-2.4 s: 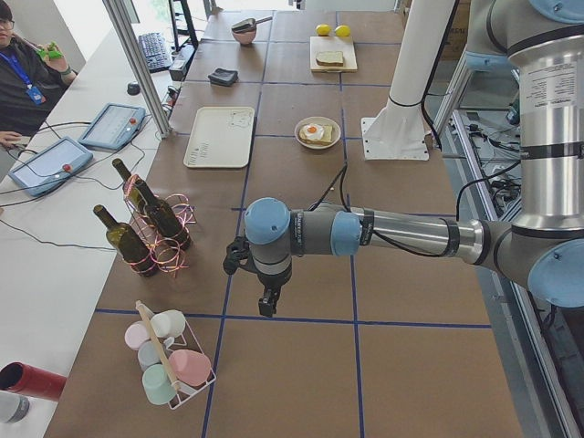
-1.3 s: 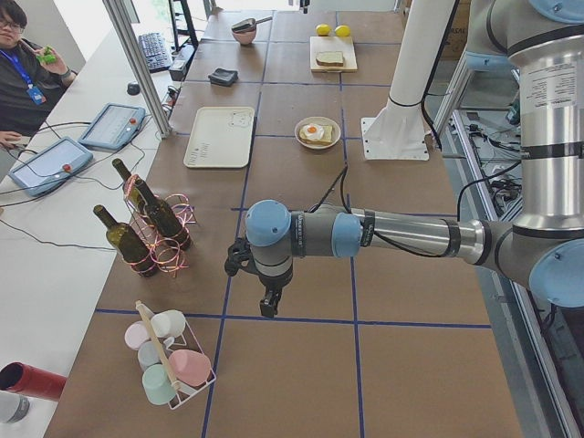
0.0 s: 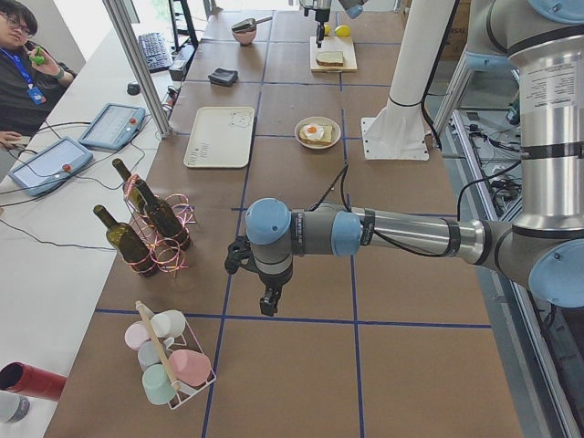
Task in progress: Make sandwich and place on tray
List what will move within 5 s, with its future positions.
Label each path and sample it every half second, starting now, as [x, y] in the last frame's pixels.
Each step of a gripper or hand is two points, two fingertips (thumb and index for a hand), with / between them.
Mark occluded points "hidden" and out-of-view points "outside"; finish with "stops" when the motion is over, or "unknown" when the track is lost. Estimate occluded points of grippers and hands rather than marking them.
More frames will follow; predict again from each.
plain bread slice: [329, 58] [329, 58] [329, 58] [329, 58] [330, 58] [330, 58] [327, 59] [325, 59] [310, 68] [308, 85] [313, 105]
robot's right gripper: [320, 53]/[319, 49] [323, 59]/[321, 56] [324, 60]/[323, 57] [324, 60]/[323, 58] [324, 60]/[324, 59] [325, 60]/[325, 59] [324, 57]/[324, 57] [318, 56]/[318, 56] [301, 61]/[301, 61] [293, 79]/[293, 79] [301, 105]/[301, 105]

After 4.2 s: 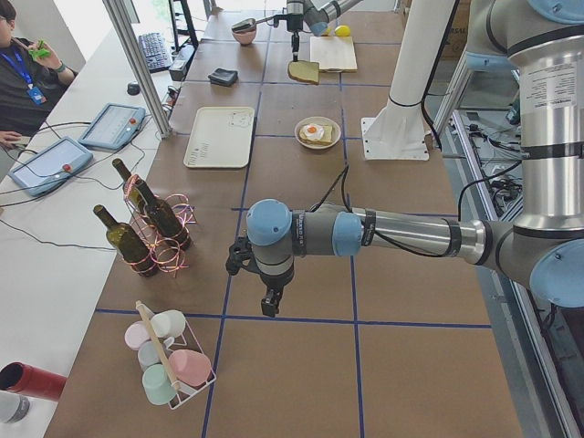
plain bread slice: [304, 71] [309, 92] [315, 112] [319, 128] [319, 127] [319, 127] [318, 127] [318, 127] [318, 127] [318, 127] hidden
robot's left gripper: [275, 311]/[286, 280] [275, 311]/[286, 279] [274, 310]/[286, 279] [275, 310]/[286, 278] [276, 308]/[287, 277] [276, 308]/[287, 277] [273, 305]/[285, 274] [261, 287]/[276, 258] [221, 254]/[243, 230] [228, 213]/[250, 193] [248, 174]/[265, 156]
robot's right gripper: [297, 66]/[297, 66] [294, 88]/[294, 88] [305, 113]/[305, 113] [312, 121]/[312, 121] [311, 120]/[311, 120] [303, 115]/[303, 114] [287, 102]/[288, 97] [274, 79]/[273, 71] [279, 47]/[274, 39] [292, 16]/[287, 9] [301, 7]/[297, 0]

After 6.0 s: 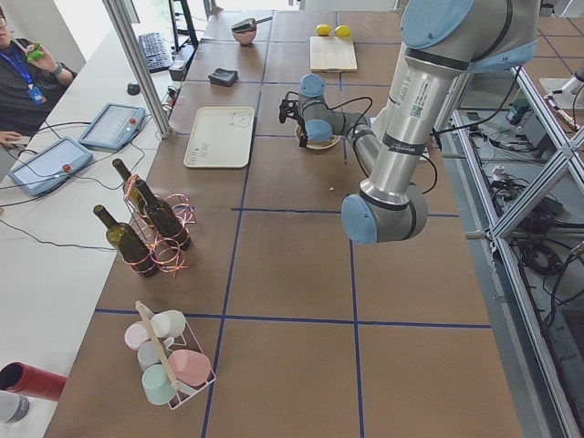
plain bread slice: hidden hidden hidden hidden hidden hidden hidden [280, 117] [257, 121] [234, 124] [217, 127]
round cream plate: [318, 133] [318, 133] [318, 133] [318, 133] [318, 133] [317, 132] [312, 130] [281, 122] [258, 126] [234, 130] [217, 133]
bread slice with fried egg: [316, 133] [316, 133] [316, 133] [316, 133] [316, 133] [316, 132] [310, 130] [279, 122] [256, 127] [233, 131] [217, 134]
green handheld controller: [35, 52] [35, 52] [35, 53] [36, 53] [36, 53] [36, 52] [35, 52] [35, 51] [39, 38] [43, 25] [45, 16]
hand on the right: [30, 58]/[26, 49] [30, 58]/[26, 50] [30, 58]/[26, 50] [31, 58]/[26, 50] [31, 58]/[26, 50] [30, 58]/[26, 50] [30, 58]/[25, 49] [30, 57]/[25, 50] [34, 45]/[33, 38] [38, 33]/[41, 26] [40, 25]/[47, 18]
robot's left gripper: [303, 147]/[306, 128] [310, 153]/[312, 137] [312, 152]/[313, 144] [314, 151]/[315, 146] [316, 152]/[317, 148] [316, 150]/[316, 149] [305, 146]/[305, 145] [275, 136]/[275, 135] [237, 132]/[237, 131] [221, 140]/[221, 139] [217, 146]/[218, 145]

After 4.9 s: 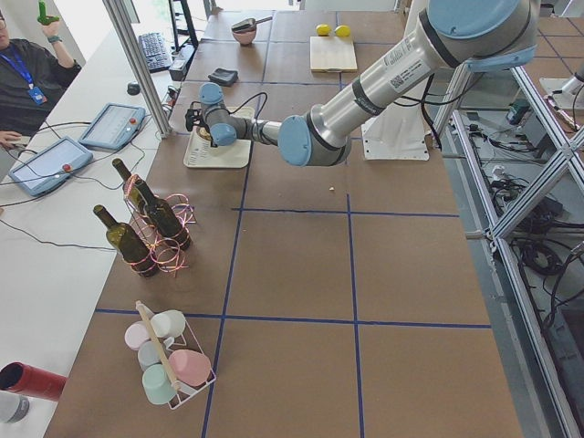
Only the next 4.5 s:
green handheld controller: [46, 16] [45, 16] [44, 17] [40, 16] [40, 17] [37, 18] stops
robot's left gripper: [218, 146]/[218, 145] [215, 149]/[217, 139] [211, 142]/[217, 125] [216, 149]/[227, 132] [218, 179]/[233, 162] [237, 252]/[251, 228] [263, 307]/[272, 277] [270, 313]/[277, 281] [269, 312]/[276, 280] [267, 309]/[275, 278]

